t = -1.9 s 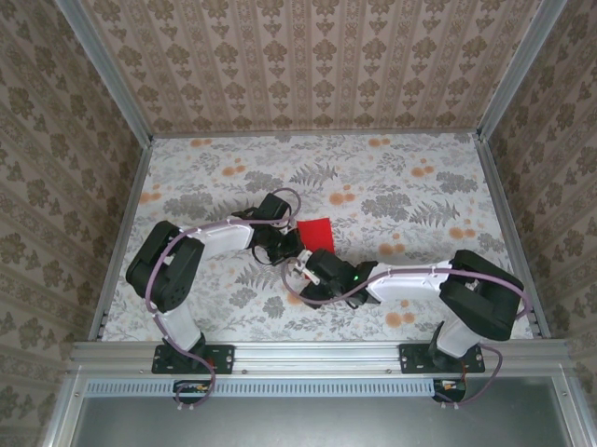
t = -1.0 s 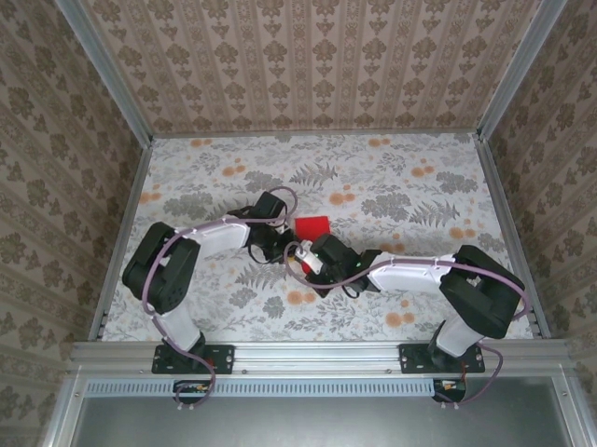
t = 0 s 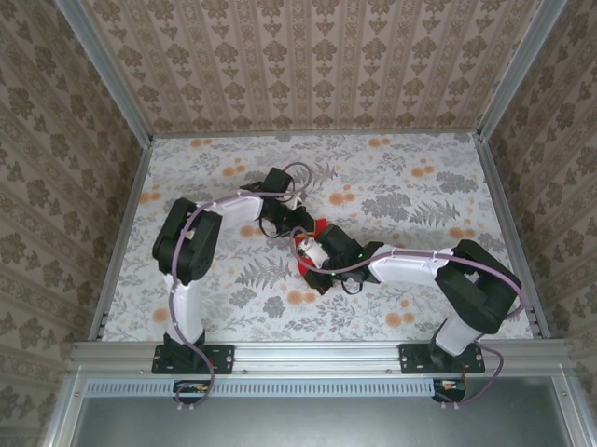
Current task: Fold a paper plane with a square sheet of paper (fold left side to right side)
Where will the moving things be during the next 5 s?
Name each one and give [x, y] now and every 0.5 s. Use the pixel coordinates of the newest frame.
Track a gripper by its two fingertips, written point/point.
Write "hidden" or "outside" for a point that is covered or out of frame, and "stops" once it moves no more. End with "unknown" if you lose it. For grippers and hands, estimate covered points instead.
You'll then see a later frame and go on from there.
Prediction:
robot's left gripper: [310, 234]/[313, 233] [316, 239]/[318, 239] [316, 240]/[318, 239] [316, 240]/[318, 239] [316, 240]/[318, 239] [316, 240]/[318, 239] [316, 240]/[320, 239] [304, 228]/[311, 226] [308, 249]/[311, 249] [312, 257]/[314, 256] [308, 260]/[311, 260]
robot's right gripper: [307, 279]/[307, 279] [310, 276]/[310, 276] [323, 263]/[323, 262] [328, 258]/[328, 258] stops

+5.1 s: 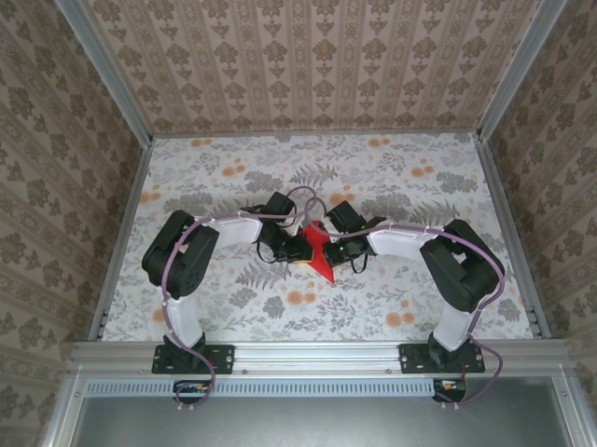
robot's left gripper: [308, 261]/[311, 260] [308, 262]/[310, 261] [308, 262]/[310, 261] [308, 262]/[310, 261] [308, 261]/[310, 261] [309, 255]/[313, 254] [316, 267]/[318, 267] [316, 268]/[317, 268] [307, 263]/[308, 262] [293, 252]/[294, 252] [308, 249]/[309, 249]
robot's right gripper: [328, 257]/[328, 257] [328, 256]/[332, 255] [325, 263]/[329, 263] [319, 272]/[322, 273] [323, 275]/[326, 275] stops

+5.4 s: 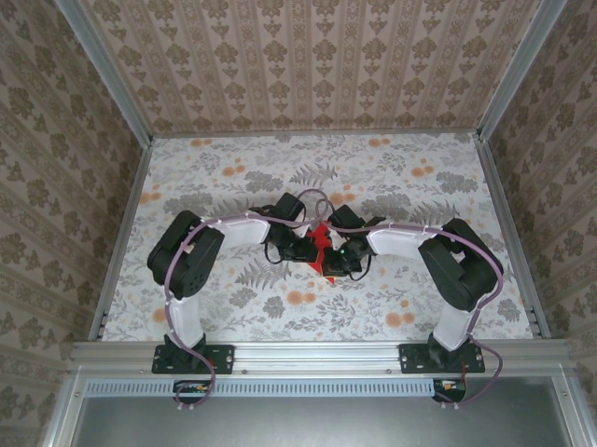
robot's left gripper: [314, 261]/[315, 261] [313, 261]/[314, 261] [313, 261]/[314, 261] [313, 261]/[314, 261] [312, 261]/[314, 261] [307, 251]/[314, 251] [281, 245]/[293, 241] [280, 251]/[292, 247] [289, 253]/[301, 247] [301, 243]/[307, 240] [303, 239]/[308, 236]
robot's right gripper: [326, 276]/[326, 276] [326, 276]/[326, 276] [331, 280]/[331, 280] [333, 282]/[333, 282] [333, 283]/[334, 283] [344, 272]/[351, 273] [322, 246]/[333, 246] [321, 247]/[322, 247] [325, 246]/[325, 246] [327, 245]/[334, 244] [316, 265]/[329, 258]

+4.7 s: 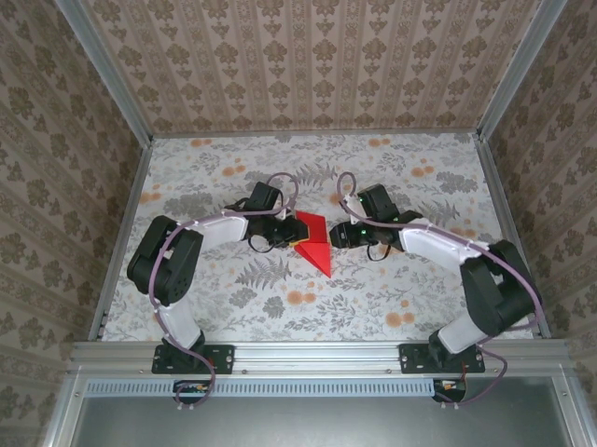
robot's left gripper: [303, 240]/[308, 238] [304, 237]/[308, 234] [304, 236]/[308, 234] [301, 235]/[308, 232] [281, 232]/[290, 226] [299, 248]/[307, 244] [304, 246]/[313, 242] stops
robot's right gripper: [331, 239]/[340, 237] [314, 269]/[328, 262] [314, 265]/[326, 258] [318, 262]/[322, 259] [317, 262]/[318, 261] [319, 265]/[321, 265] [319, 263]/[321, 263] [318, 264]/[322, 263] [323, 243]/[331, 244] [318, 242]/[324, 245] [316, 244]/[320, 246]

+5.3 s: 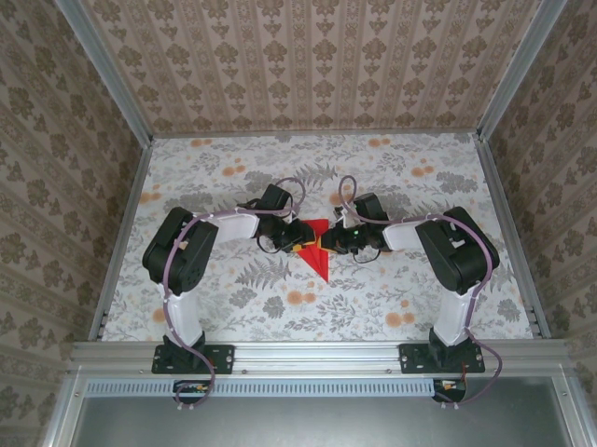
robot's left gripper: [304, 247]/[313, 242] [304, 247]/[313, 242] [304, 247]/[313, 242] [304, 247]/[313, 242] [304, 247]/[313, 242] [310, 234]/[316, 231] [319, 239]/[323, 237] [315, 243]/[319, 241] stops
robot's right gripper: [317, 246]/[319, 247] [323, 246]/[323, 247] [325, 247]/[326, 247] [326, 246]/[327, 247] [326, 248]/[327, 248] [325, 248]/[326, 248] [325, 248]/[326, 248] [325, 248]/[326, 248] [324, 246]/[330, 247] [316, 259]/[320, 260] [316, 269]/[320, 270]

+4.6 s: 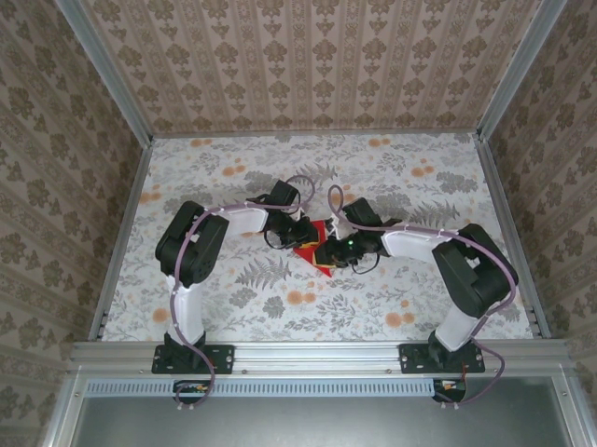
robot's left gripper: [313, 245]/[317, 243] [313, 245]/[317, 243] [313, 245]/[317, 243] [313, 245]/[317, 243] [314, 245]/[317, 243] [314, 245]/[317, 243] [314, 245]/[317, 243] [314, 245]/[317, 243] [317, 232]/[322, 231] [321, 252]/[324, 251] [320, 256]/[322, 255]
robot's right gripper: [314, 262]/[318, 264] [316, 270]/[320, 271] [318, 272]/[322, 273] [318, 274]/[323, 275] [324, 281]/[326, 281] [331, 289]/[332, 289] [321, 266]/[322, 266] [324, 271]/[324, 271] stops

